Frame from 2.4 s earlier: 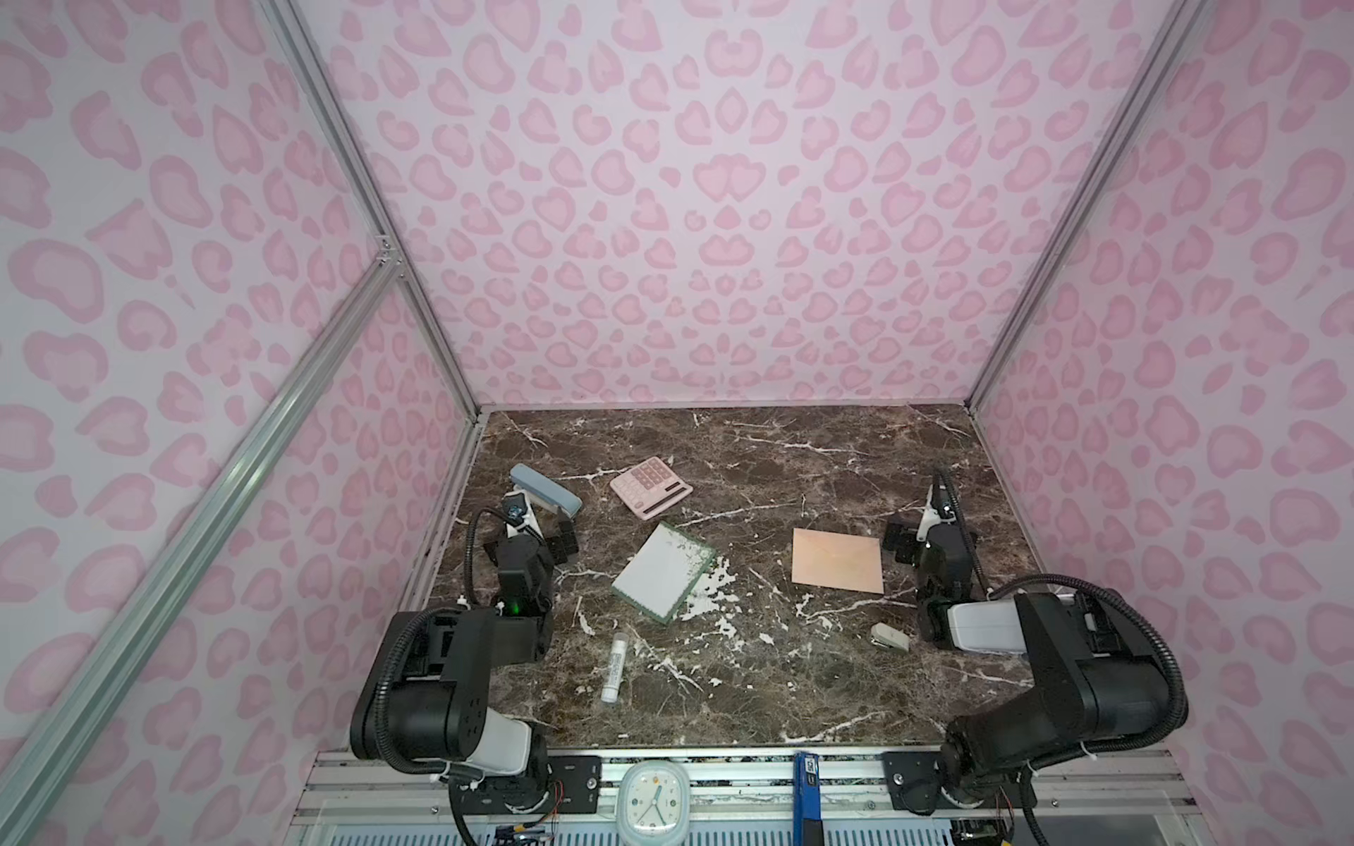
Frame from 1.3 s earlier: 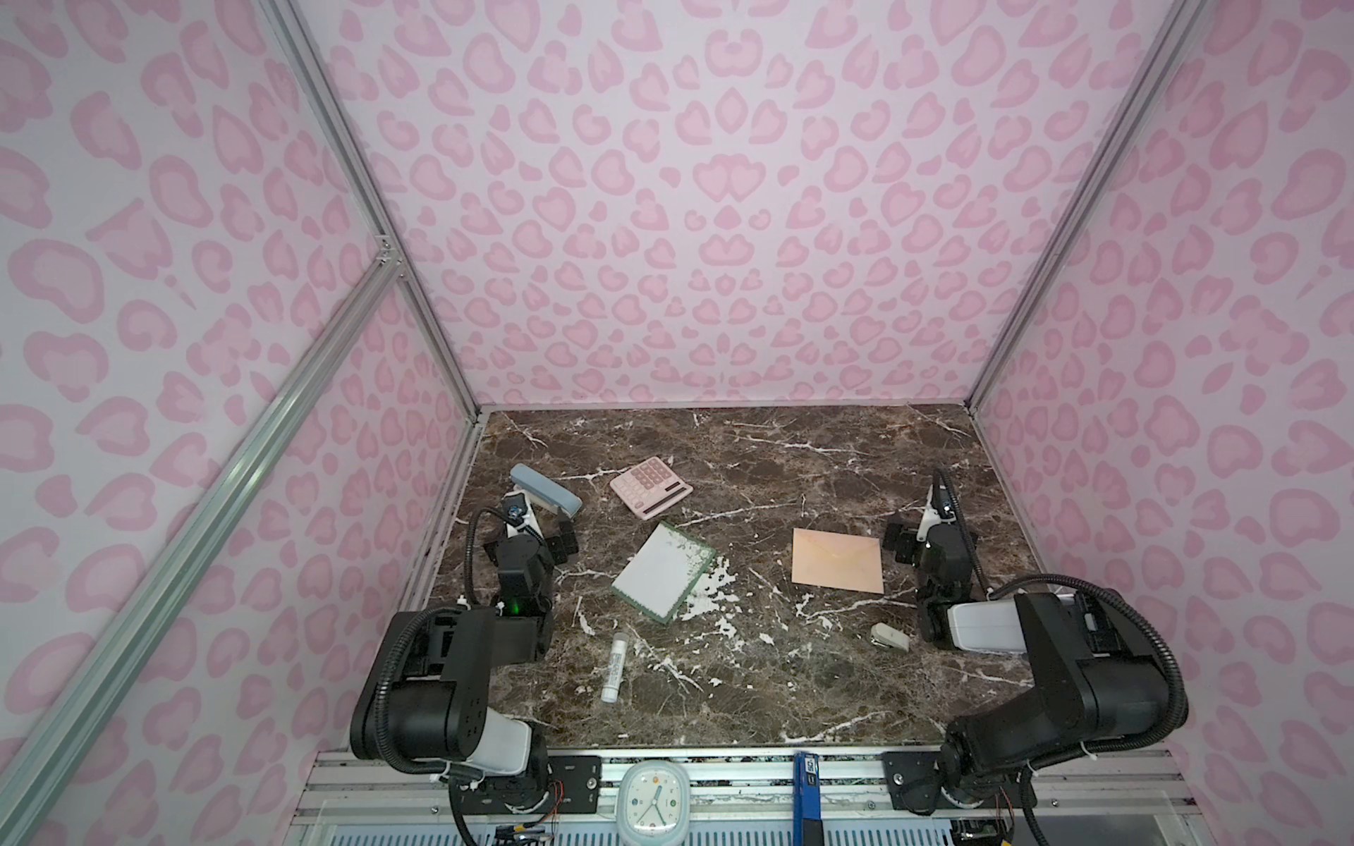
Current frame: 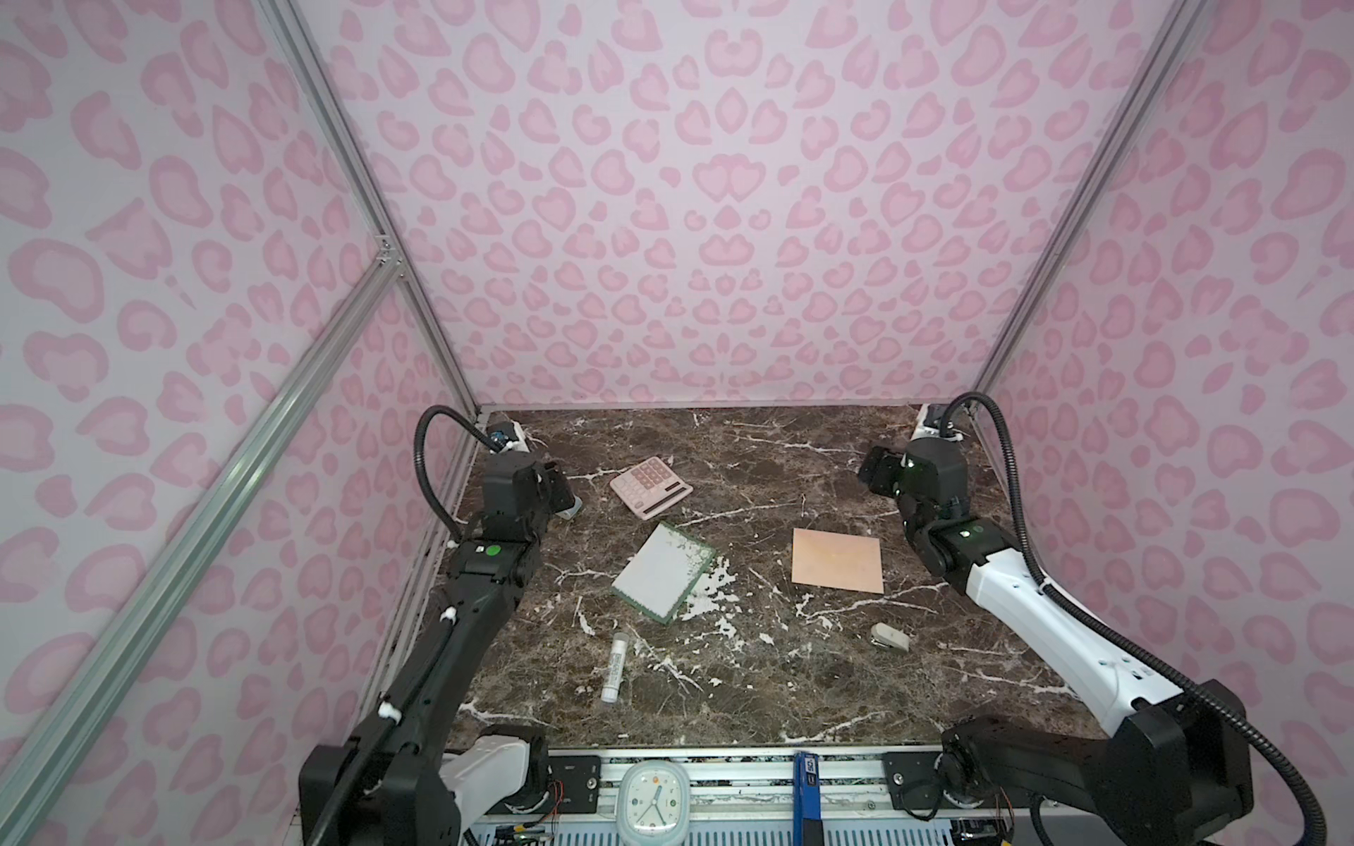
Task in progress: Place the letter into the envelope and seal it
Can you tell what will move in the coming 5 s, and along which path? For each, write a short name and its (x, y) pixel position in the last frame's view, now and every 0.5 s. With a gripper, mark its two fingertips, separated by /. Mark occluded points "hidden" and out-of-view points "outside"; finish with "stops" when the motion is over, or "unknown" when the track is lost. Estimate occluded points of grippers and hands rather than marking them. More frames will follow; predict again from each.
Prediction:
robot's left gripper: (531, 472)/(557, 463) (540, 514)/(589, 507) (576, 558)/(622, 549) (600, 572)/(641, 563) (617, 563)/(655, 555) (624, 567)/(658, 561) stops
robot's right gripper: (875, 442)/(925, 455) (775, 489)/(817, 494) (725, 525)/(759, 531) (707, 537)/(735, 544) (701, 542)/(725, 548) (699, 546)/(719, 553) (698, 548)/(714, 553) (695, 542)/(711, 549) (698, 542)/(705, 545) stops

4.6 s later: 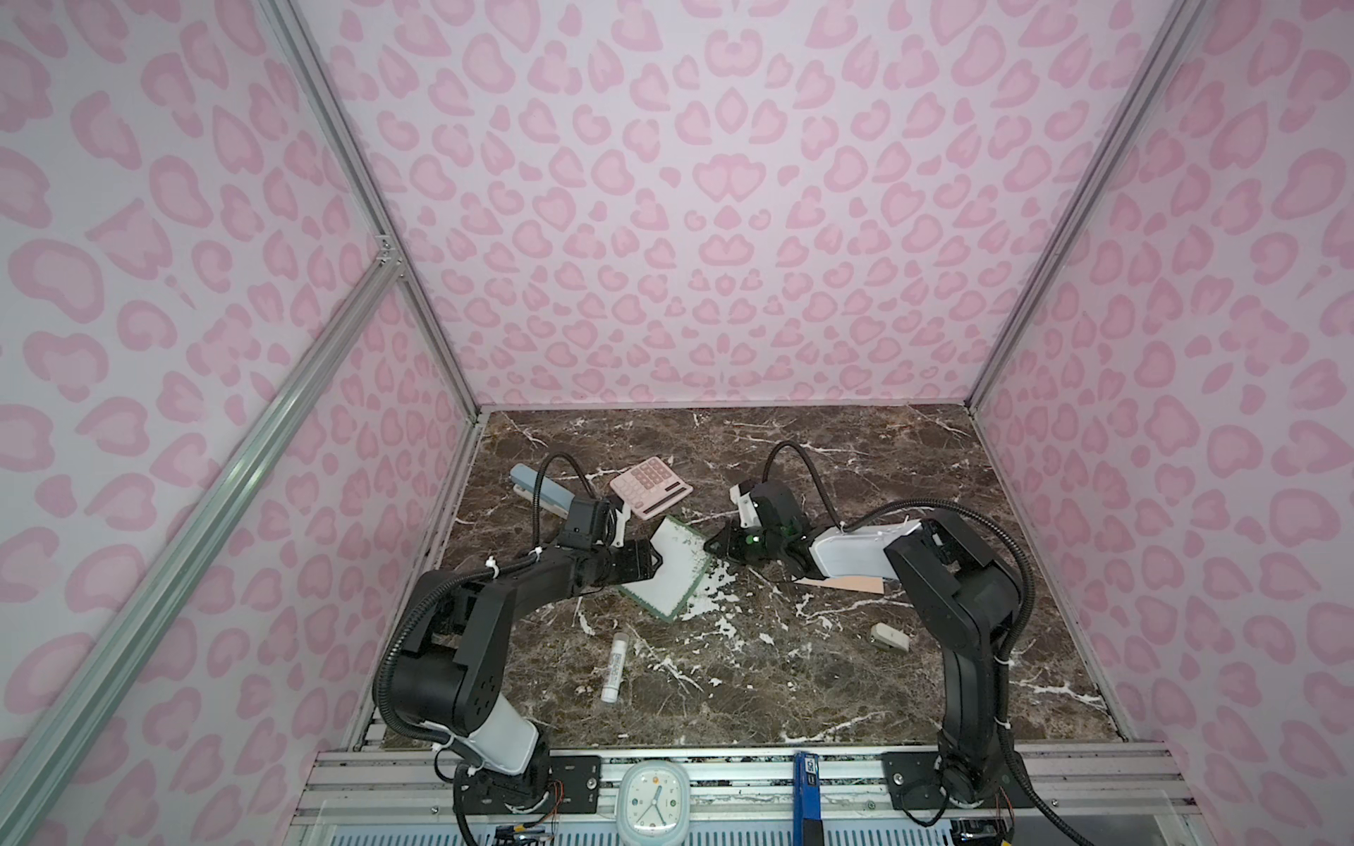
white letter with green border: (671, 567) (681, 565) (724, 529) (722, 521) (721, 536) (714, 549) (711, 552) (711, 552) (711, 548) (709, 537) (687, 508)
robot's left gripper: (632, 566)/(662, 561) (630, 557)/(668, 557) (618, 537)/(662, 544) (633, 518)/(672, 533) (653, 491)/(687, 519) (665, 490)/(695, 523) (675, 495)/(698, 524) (684, 503)/(697, 523) (689, 510)/(692, 515) (687, 508)/(688, 509) (665, 485)/(666, 486)
robot's right gripper: (705, 547)/(705, 547) (708, 538)/(709, 538) (739, 507)/(740, 507) (750, 495)/(751, 494) (754, 513)/(755, 513) (747, 527)/(747, 526) (744, 530)/(744, 530) (743, 529)/(744, 528) (743, 526)/(744, 525) (741, 529)/(746, 514) (763, 505)/(777, 484)

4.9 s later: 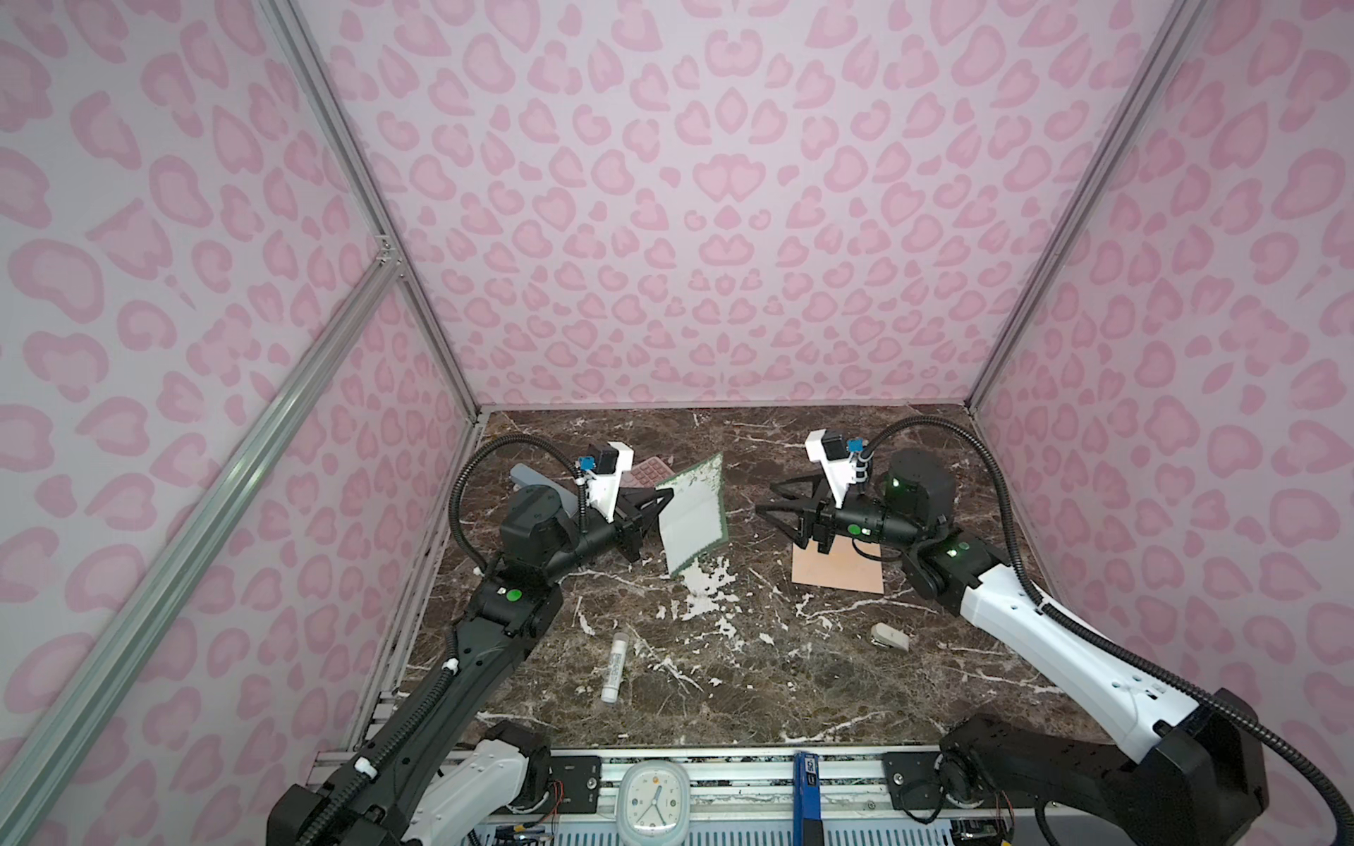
white letter with green border: (692, 514) (666, 482) (669, 463) (669, 465) (683, 472) (688, 478) stops
robot's left gripper: (671, 491)/(672, 492) (638, 469)/(639, 469) (631, 457)/(632, 457) (632, 460)/(633, 460) (634, 463)/(635, 463) (638, 468)/(639, 468) (638, 467)/(639, 467) (636, 474)/(637, 474) (644, 480)/(645, 480) (636, 476)/(637, 476) (645, 486)/(646, 486)
robot's right gripper: (756, 509)/(768, 487) (763, 516)/(777, 507) (716, 526)/(726, 521) (704, 503)/(710, 500) (705, 494)/(708, 490) (704, 500)/(706, 491) (706, 513)/(708, 504) (707, 513)/(709, 503) (706, 503)/(706, 495) (714, 522)/(716, 515) (712, 512)/(714, 505)

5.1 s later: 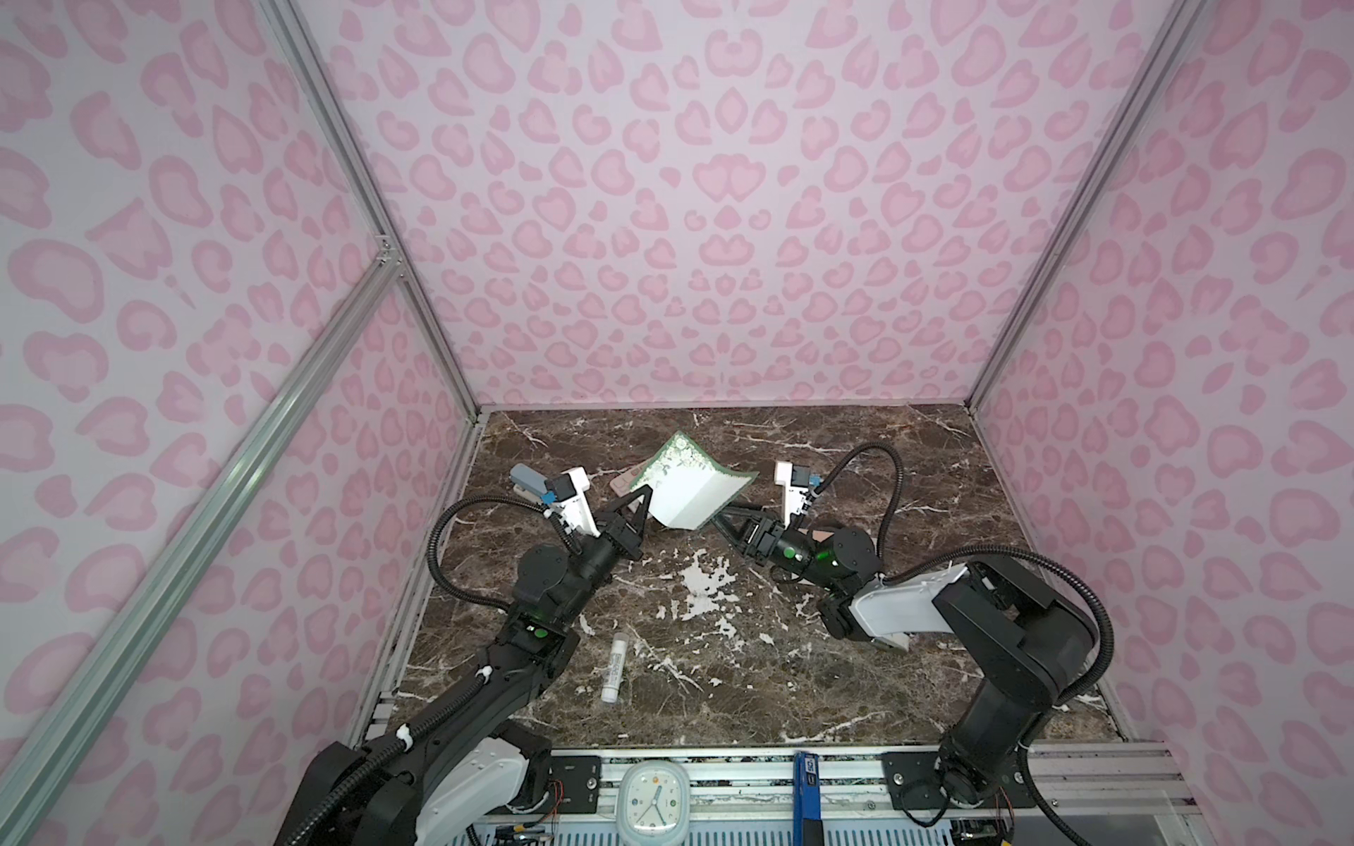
white letter with green border: (690, 482) (694, 484) (695, 483) (694, 483) (700, 482) (715, 478) (725, 509) (724, 544) (718, 567) (718, 573) (719, 577)
robot's left gripper: (648, 488)/(649, 488) (664, 495)/(666, 495) (669, 498)/(670, 498) (669, 497)/(670, 497) (655, 495)/(673, 499) (587, 496)/(628, 505) (633, 492)/(669, 523) (669, 506)/(699, 556) (699, 523)/(718, 573) (720, 539)/(729, 571) (729, 561)/(730, 563)
robot's right gripper: (710, 509)/(711, 502) (703, 497)/(705, 493) (703, 494)/(703, 492) (703, 493)/(703, 492) (708, 487)/(708, 487) (728, 470)/(728, 470) (742, 520)/(743, 519) (734, 554)/(734, 553) (731, 566)/(731, 565) stops

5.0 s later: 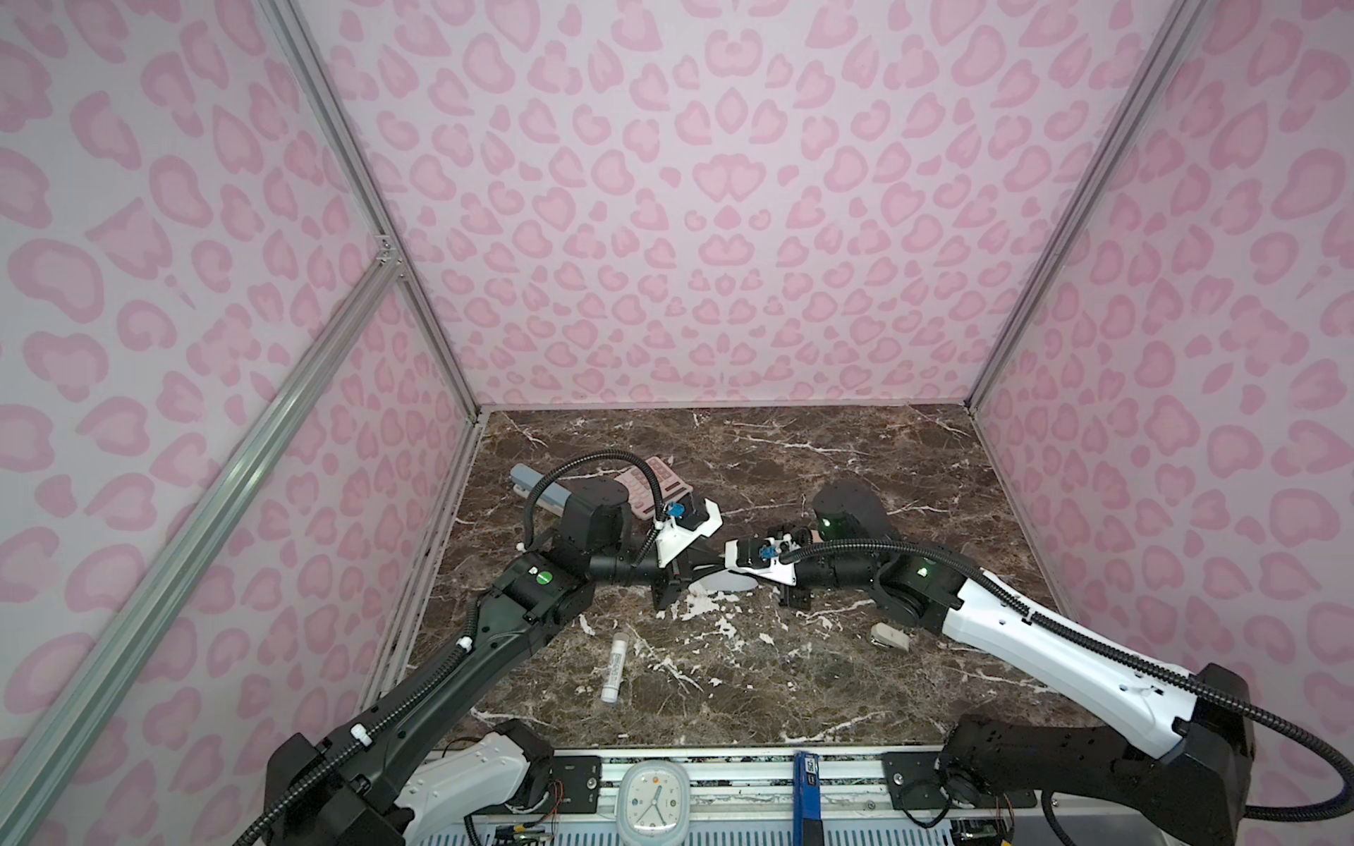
robot's right gripper: (730, 571)/(730, 569) (733, 571)/(737, 541) (719, 570)/(719, 555) (718, 566)/(718, 565) (716, 577)/(716, 575) stops

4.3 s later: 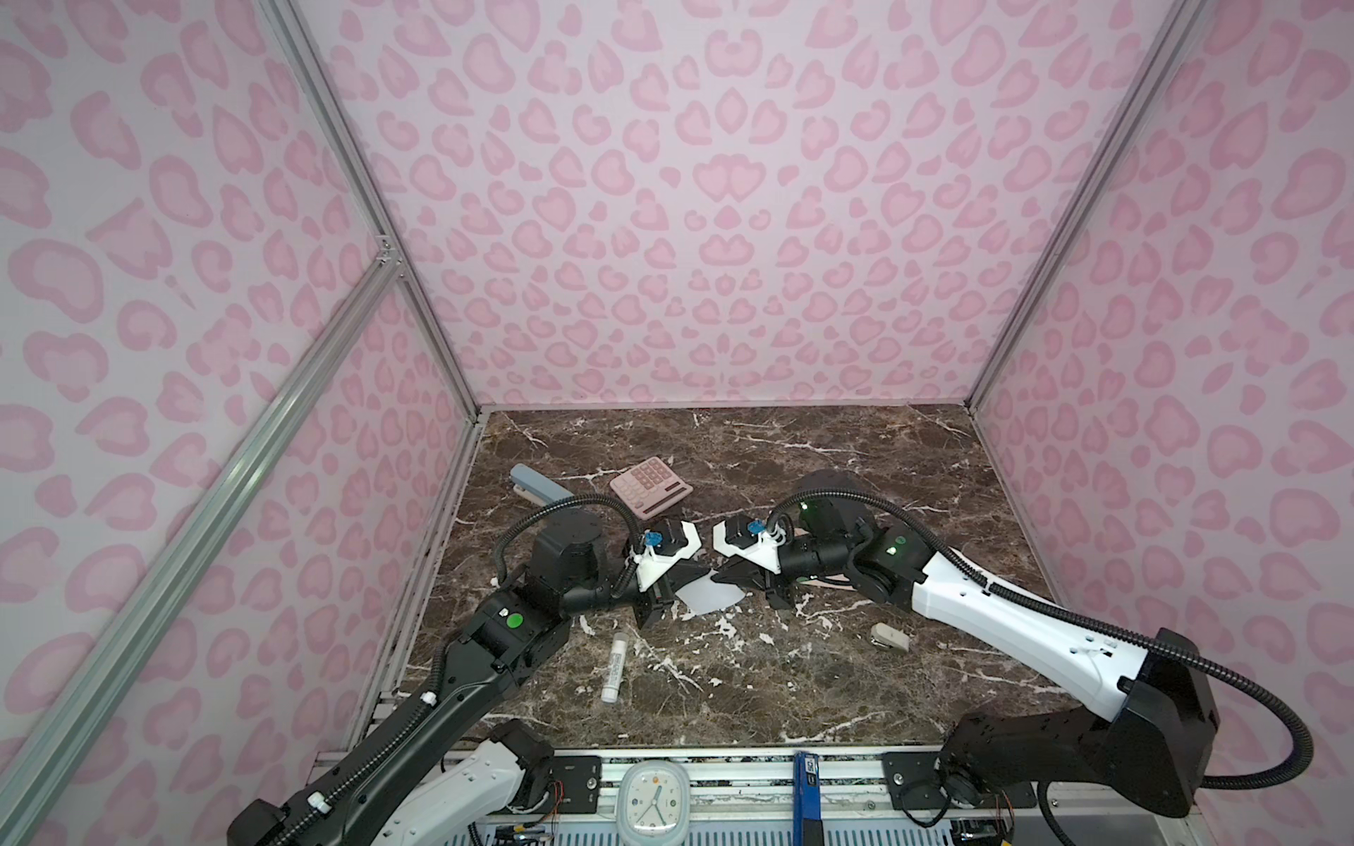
white letter with green border: (709, 588) (706, 585) (703, 582) (700, 579) (702, 579) (702, 582) (704, 580) (708, 561) (712, 536) (712, 517) (693, 543)
robot's left gripper: (707, 566)/(708, 568) (704, 566)/(705, 568) (701, 564)/(702, 566) (700, 563)/(701, 565) (699, 561)/(700, 563) (701, 561)/(701, 563) (701, 555)/(704, 562) (661, 503)/(698, 546) (620, 501)/(669, 535) (626, 511)/(674, 544) (595, 510)/(651, 536)
robot's right gripper: (714, 577)/(714, 576) (718, 580)/(719, 575) (721, 581)/(721, 578) (729, 576)/(729, 575) (731, 578)/(732, 569) (718, 595)/(719, 571) (710, 582)/(710, 581) (721, 566)/(721, 565) (729, 538)/(730, 537) (723, 522)/(724, 521) (699, 541)/(700, 540)

